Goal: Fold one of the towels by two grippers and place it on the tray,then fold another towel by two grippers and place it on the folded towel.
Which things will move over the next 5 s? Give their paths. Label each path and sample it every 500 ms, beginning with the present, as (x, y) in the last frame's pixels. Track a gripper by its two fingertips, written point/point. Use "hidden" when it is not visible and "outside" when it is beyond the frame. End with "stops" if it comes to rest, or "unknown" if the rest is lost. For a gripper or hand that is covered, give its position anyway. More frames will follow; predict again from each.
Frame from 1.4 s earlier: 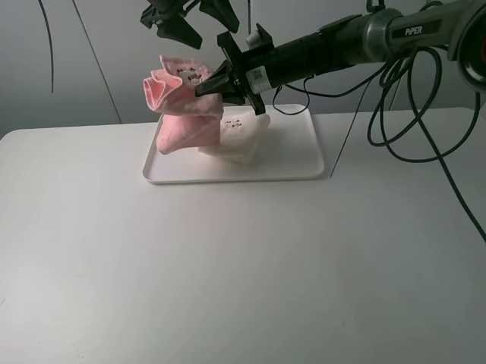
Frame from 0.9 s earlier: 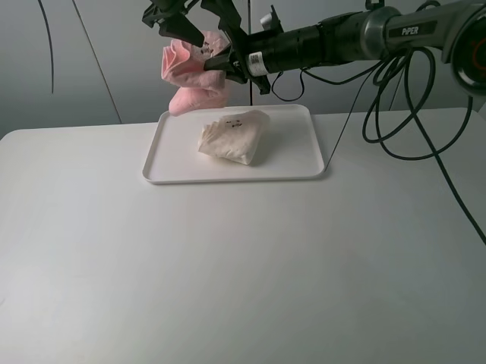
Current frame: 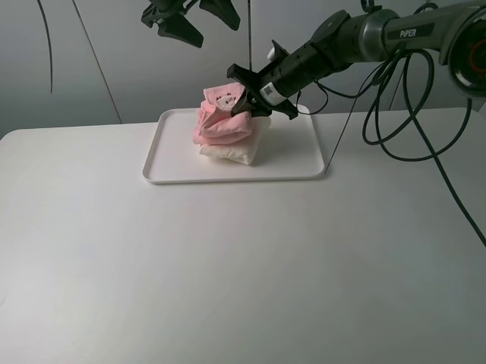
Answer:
pink towel: (223, 116) (228, 122) (232, 127) stops
left gripper: (200, 46)/(237, 30) (199, 47)/(235, 32) (188, 43)/(224, 34) (129, 63)/(169, 64) (22, 112)/(83, 114) outside outside outside outside outside outside
right gripper: (231, 112)/(234, 115) (255, 120)/(280, 116) (284, 117)/(327, 105) (334, 116)/(393, 98) (431, 150)/(472, 146) outside outside outside outside outside outside

